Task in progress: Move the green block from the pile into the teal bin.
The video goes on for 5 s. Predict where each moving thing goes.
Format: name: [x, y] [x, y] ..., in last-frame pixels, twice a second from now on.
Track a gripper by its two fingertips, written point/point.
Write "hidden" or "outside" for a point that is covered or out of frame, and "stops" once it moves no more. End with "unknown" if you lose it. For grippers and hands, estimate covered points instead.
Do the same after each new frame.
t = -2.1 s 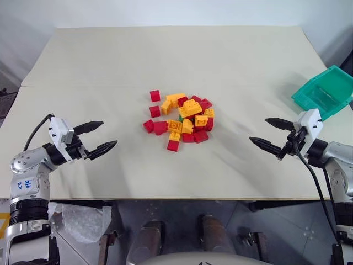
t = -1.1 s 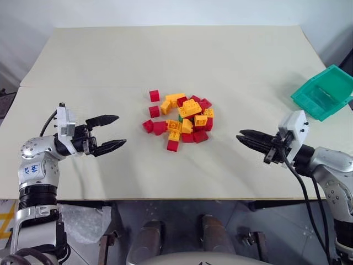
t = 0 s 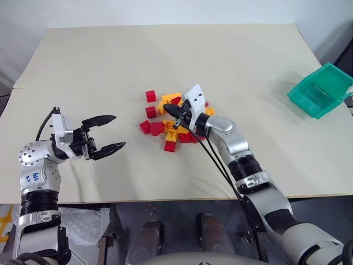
green block: hidden [181, 117] [181, 117] [184, 117] [186, 118] [185, 117] [177, 116] [172, 112] [169, 106] [167, 106] [163, 106]
yellow rounded long brick: [171, 126] [170, 126] [170, 127] [173, 127] [175, 127] [175, 127] [169, 127] [165, 122] [162, 116] stops
yellow square brick: [184, 127] [182, 129] [181, 136] [181, 150] [182, 156] [182, 156] [177, 156] stops
small yellow brick: [172, 137] [171, 137] [170, 137] [169, 136] [170, 136] [170, 136] [165, 137] [164, 137] stops
small yellow brick: [162, 108] [161, 108] [162, 108] [164, 107] [166, 107] [166, 107] [160, 107] [159, 106] [158, 106] [157, 105] [154, 105]
yellow long brick: [172, 99] [170, 98] [171, 97] [174, 97] [175, 97] [175, 97] [168, 96] [166, 94] [164, 91] [162, 90] [161, 90]
yellow cube brick: hidden hidden [179, 108] [182, 109] [183, 109] [183, 109] [176, 107] [174, 103] [173, 99] [173, 98] hidden
large yellow brick: [186, 108] [214, 104] [218, 102] [220, 102] [221, 103] hidden hidden hidden hidden [212, 99] hidden
yellow square brick: hidden hidden hidden [216, 117] [217, 117] [218, 117] hidden [211, 116] [210, 116] stops
small yellow brick: [210, 112] [220, 111] [224, 112] [227, 113] [228, 113] hidden [223, 112] hidden [221, 113] hidden hidden
red cube: [176, 102] hidden [217, 90] [220, 90] [221, 90] hidden [216, 88] hidden [213, 88] stops
left gripper: [116, 117]/[126, 142] [117, 117]/[127, 142] [118, 116]/[129, 140] [118, 115]/[129, 139] [118, 116]/[128, 141] [118, 121]/[129, 145] [118, 127]/[130, 151] [117, 125]/[130, 149] [117, 122]/[131, 146] [118, 120]/[132, 144] [119, 119]/[132, 144]
right gripper: [164, 105]/[163, 107] [177, 112]/[176, 113] [199, 121]/[197, 126] [244, 122]/[238, 136] [261, 114]/[251, 139] [202, 107]/[195, 132] [180, 109]/[176, 134] [176, 102]/[169, 127] [176, 94]/[166, 119] [171, 98]/[165, 121] [167, 100]/[163, 121]

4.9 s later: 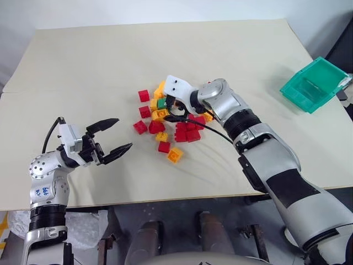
green block: [164, 104] [159, 112] [161, 116] [160, 116] [165, 115] [177, 111] [189, 108] [170, 130] [172, 125] [170, 127] hidden
yellow rounded long brick: [161, 115] [161, 123] [161, 127] [160, 127] [164, 126] [174, 123] [185, 119] [166, 142] stops
small yellow brick: [162, 137] [160, 142] [159, 144] [158, 145] [158, 144] [159, 144] [160, 144] [155, 149] [154, 152] stops
red sloped block: [157, 127] [153, 133] [152, 136] [150, 136] [151, 136] [152, 136] [153, 136] [154, 130] stops
left gripper: [119, 119]/[132, 144] [118, 120]/[132, 144] [118, 120]/[132, 144] [119, 119]/[133, 143] [122, 116]/[136, 141] [133, 110]/[146, 136] [143, 104]/[156, 130] [142, 109]/[156, 134] [138, 107]/[152, 132] [136, 107]/[150, 132] [155, 97]/[170, 121]
right gripper: [168, 98]/[164, 119] [163, 106]/[162, 130] [170, 111]/[173, 134] [163, 98]/[160, 118] [165, 105]/[161, 120] [177, 103]/[172, 116] [189, 102]/[184, 113] [169, 120]/[164, 135] [174, 112]/[168, 130] [168, 120]/[163, 135] [211, 108]/[205, 119]

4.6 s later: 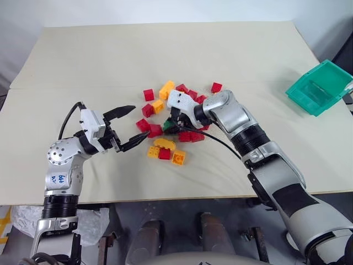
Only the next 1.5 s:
left gripper: [136, 107]/[150, 132] [160, 95]/[175, 119] [185, 83]/[200, 105] [199, 71]/[215, 91]
right gripper: [169, 119]/[164, 132] [221, 105]/[216, 116] [274, 92]/[268, 100] [315, 79]/[308, 86]

